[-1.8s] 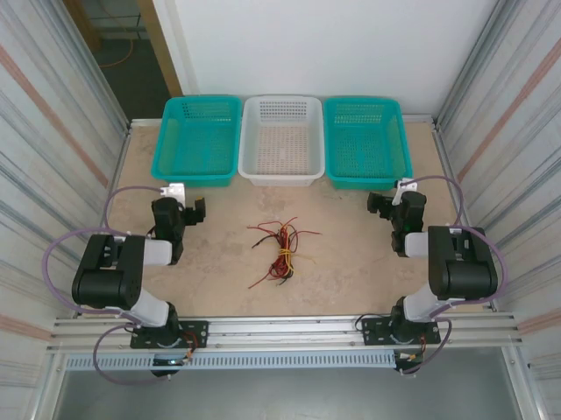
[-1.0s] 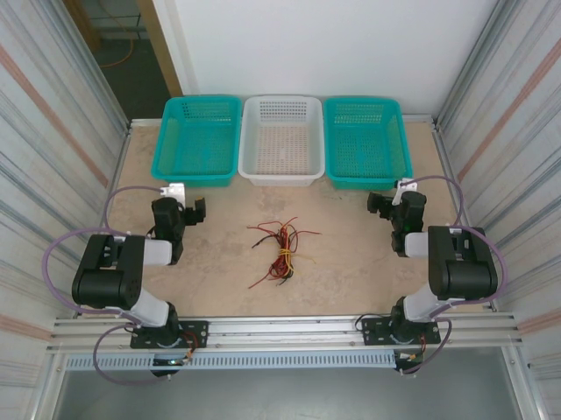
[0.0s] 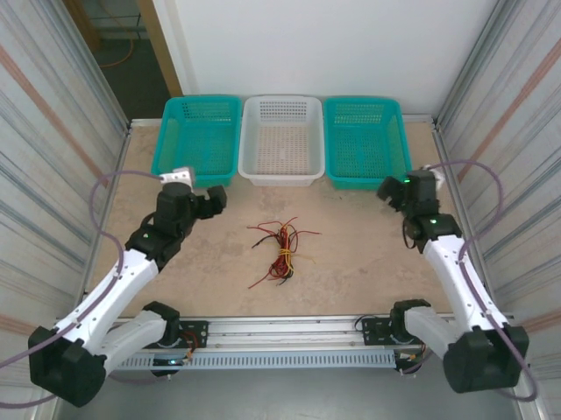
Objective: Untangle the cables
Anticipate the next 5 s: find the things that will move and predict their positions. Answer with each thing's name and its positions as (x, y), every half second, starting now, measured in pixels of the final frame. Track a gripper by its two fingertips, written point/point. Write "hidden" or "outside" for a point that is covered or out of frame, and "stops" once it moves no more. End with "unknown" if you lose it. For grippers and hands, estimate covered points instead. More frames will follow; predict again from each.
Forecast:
yellow cable: (288, 252) (288, 252) (288, 252) (281, 252) (263, 236) (258, 233) (252, 231) (249, 232) (247, 231) (247, 230) (247, 219)
yellow cable: (286, 250) (286, 250) (286, 250) (281, 252) (263, 235) (258, 232) (251, 228) (246, 226) (243, 224) (244, 222) (242, 209)
red cable: (283, 248) (283, 248) (283, 248) (278, 252) (266, 240) (264, 239) (258, 236) (253, 235) (250, 233) (249, 230) (248, 217)
red cable: (278, 255) (278, 255) (278, 255) (275, 260) (263, 247) (260, 246) (253, 243) (249, 242) (248, 239) (247, 234) (245, 222)
black cable: (281, 252) (281, 252) (281, 252) (276, 255) (263, 241) (260, 240) (255, 236) (251, 235) (247, 232) (246, 230) (245, 218)
robot's left gripper: (188, 194)/(218, 189) (209, 221)/(232, 217) (216, 230)/(231, 226) (214, 231)/(232, 224) (232, 233)/(249, 226) (240, 229)/(253, 224) (239, 225)/(247, 218) (244, 215)/(249, 208) (250, 219)/(253, 216) (251, 215)/(252, 214) (247, 193)/(247, 192)
robot's right gripper: (388, 185)/(417, 202) (285, 259)/(312, 251) (277, 265)/(299, 254) (285, 260)/(287, 258) (276, 242)/(277, 242) (267, 242)/(268, 241) (260, 240)/(261, 239) (258, 240)/(259, 240) (255, 238)/(255, 238) (254, 235)/(262, 227) (322, 181)/(350, 177)

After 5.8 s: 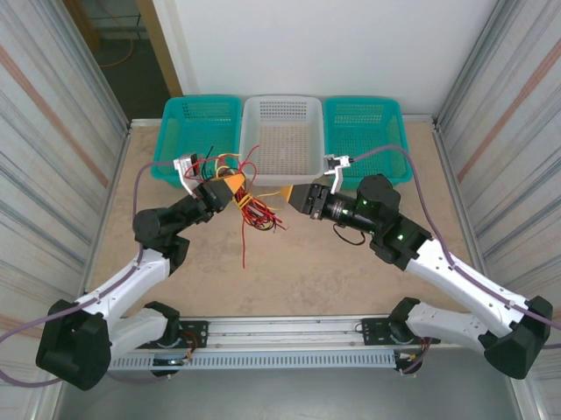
yellow cable: (249, 197) (252, 182) (256, 166) (260, 150) (266, 160) (281, 163) (287, 161) (278, 144) (268, 153) (277, 163) (294, 171)
yellow cable: (238, 186) (241, 168) (245, 149) (248, 129) (251, 150) (264, 167) (265, 167) (261, 132) (252, 130) (247, 165) (231, 185)
red cable: (245, 193) (251, 175) (256, 156) (262, 136) (264, 153) (273, 171) (276, 177) (275, 138) (269, 135) (263, 171) (251, 194)
red cable: (242, 200) (248, 182) (254, 162) (261, 142) (262, 158) (270, 179) (271, 183) (270, 145) (265, 140) (260, 177) (246, 200)
black cable: (243, 195) (247, 177) (252, 158) (257, 139) (258, 156) (269, 175) (271, 179) (267, 141) (261, 139) (256, 174) (243, 195)
robot's left gripper: (244, 177)/(243, 179) (245, 177)/(244, 178) (255, 150)/(254, 152) (250, 118)/(251, 120) (250, 136)/(252, 136) (269, 156)/(270, 157) (273, 165)/(273, 165) (271, 122)/(270, 123) (250, 114)/(251, 114) (249, 157)/(251, 158) (238, 183)/(240, 185)
robot's right gripper: (283, 190)/(288, 190) (281, 188)/(281, 188) (279, 176)/(279, 176) (266, 192)/(266, 192) (292, 187)/(292, 187) (321, 133)/(322, 133) (332, 137)/(332, 137) (304, 165)/(304, 165) (288, 212)/(288, 212) (332, 148)/(333, 148) (357, 130)/(357, 131)

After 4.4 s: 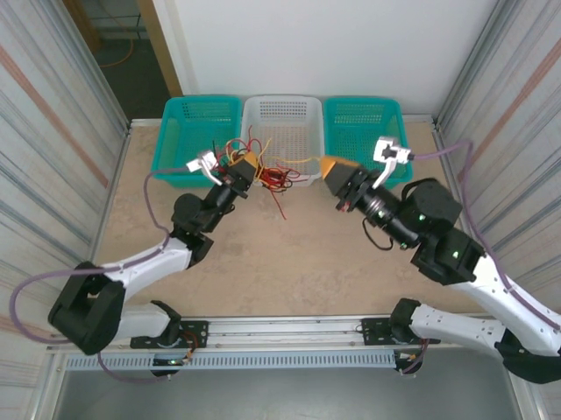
yellow cable: (275, 162) (289, 171) (328, 168) (394, 170) (380, 175) (353, 179) (324, 181) (298, 187) (288, 189) (255, 165) (184, 122)
yellow cable: (249, 162) (235, 184) (209, 195) (219, 210) (244, 230) (261, 244) (258, 248) stops
red cable: (264, 168) (254, 193) (231, 197) (236, 209) (260, 231) (278, 245) stops
red cable: (261, 173) (250, 200) (222, 200) (227, 212) (249, 232) (264, 246) (260, 256) stops
black cable: (257, 171) (247, 194) (216, 201) (223, 215) (248, 234) (260, 245) (255, 249) stops
robot's left gripper: (251, 154)/(253, 154) (241, 180)/(242, 182) (207, 189)/(208, 190) (205, 198)/(208, 197) (253, 226)/(257, 225) (240, 217)/(266, 209) (216, 187)/(239, 187) (278, 171)/(291, 192) (283, 171)/(284, 171) (244, 136)/(245, 136) (156, 105)/(157, 104)
robot's right gripper: (325, 159)/(326, 159) (357, 125)/(357, 126) (399, 145)/(399, 145) (453, 148)/(453, 148) (399, 133)/(399, 133) (363, 140)/(363, 140) (330, 142)/(330, 142) (294, 153)/(294, 153) (285, 157)/(286, 157) (310, 154)/(338, 149) (341, 183)/(369, 187)

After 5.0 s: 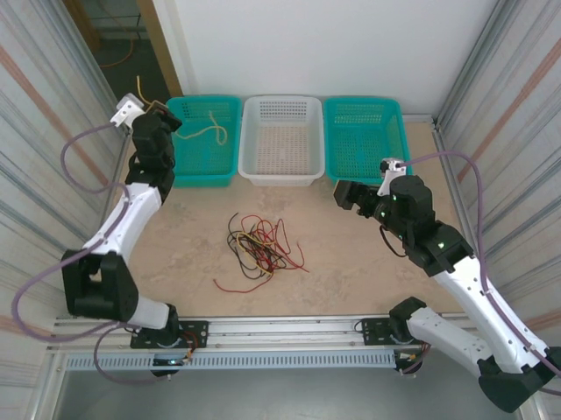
yellow cable: (184, 122) (197, 137) (201, 146) stops
yellow cable: (257, 249) (257, 249) (257, 249) (258, 248) (259, 247) (262, 239) (268, 207) (253, 190) (231, 172) (233, 165) (236, 151)
red cable: (277, 247) (277, 247) (277, 247) (277, 247) (278, 247) (280, 246) (285, 246) (273, 249) (259, 234) (262, 235) (264, 238)
red cable: (259, 258) (259, 258) (259, 258) (259, 259) (259, 259) (262, 258) (270, 253) (259, 256) (246, 242) (249, 245) (253, 246)
black cable: (253, 249) (253, 249) (253, 249) (254, 250) (255, 250) (257, 250) (259, 250) (253, 247) (236, 245) (242, 239) (246, 239)
robot's left gripper: (156, 105)/(157, 105) (162, 126)/(178, 103) (152, 151)/(167, 133) (234, 229)/(249, 227) (238, 246)/(247, 245) (260, 233)/(261, 233) (265, 201)/(266, 201) (247, 182)/(248, 183) (217, 158)/(217, 158) (227, 155)/(227, 154) (227, 145)/(228, 145)
robot's right gripper: (341, 183)/(369, 187) (331, 189)/(359, 192) (316, 197)/(348, 200) (321, 207)/(349, 215) (296, 215)/(324, 218) (292, 217)/(319, 218) (286, 219)/(311, 217) (277, 226)/(297, 224) (293, 224)/(308, 223) (261, 234)/(281, 220) (254, 218)/(266, 211)

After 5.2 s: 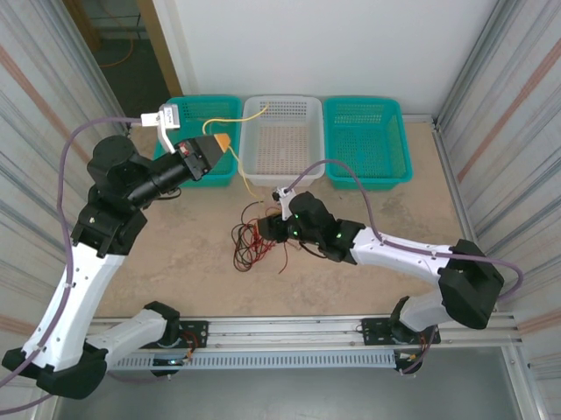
yellow cable: (236, 146) (237, 135) (218, 123) (193, 108) (190, 120) (201, 138) stops
red cable: (264, 239) (278, 257) (283, 261) stops
red cable: (254, 245) (262, 262) (265, 265) stops
robot's left gripper: (228, 139)/(228, 139) (222, 122)/(223, 122) (176, 101)/(177, 101) (158, 93)/(159, 92) (173, 105)/(173, 104) (172, 135)/(187, 115) (190, 148)/(207, 135) (237, 238)/(250, 238) (238, 245)/(250, 243) stops
robot's right gripper: (258, 221)/(267, 217) (274, 237)/(281, 235) (293, 224)/(315, 221) (308, 224)/(331, 221) (316, 221)/(340, 219) (321, 222)/(346, 221) (308, 228)/(334, 227) (309, 249)/(331, 247) (310, 261)/(330, 257) (313, 253)/(320, 251) (302, 248)/(319, 242)

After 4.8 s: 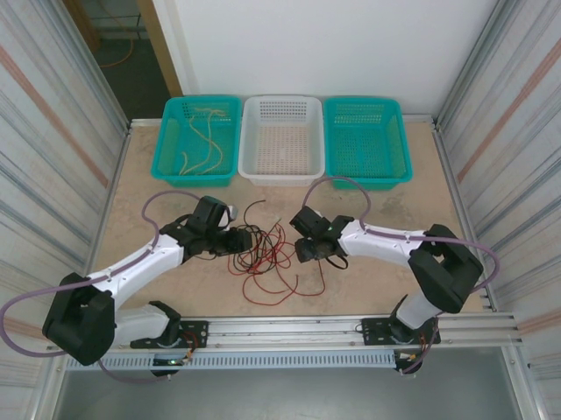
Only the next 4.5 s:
red cable: (286, 262) (287, 259) (287, 258) (288, 258) (294, 246) (301, 234) (352, 165) (364, 140) (372, 157) (369, 158)
robot's left gripper: (241, 246)/(252, 244) (241, 246)/(252, 244) (241, 247)/(251, 245) (241, 248)/(251, 246) (240, 247)/(250, 245) (245, 248)/(253, 246) (249, 253)/(255, 251) (244, 235)/(253, 235) (230, 240)/(248, 239) (242, 251)/(254, 250)
robot's right gripper: (304, 251)/(321, 245) (301, 243)/(317, 238) (299, 245)/(317, 239) (316, 266)/(332, 262) (328, 266)/(329, 266) (344, 227)/(345, 227) (385, 168)/(385, 168) (393, 134)/(394, 135) (371, 154)/(386, 159) (315, 217)/(331, 217)

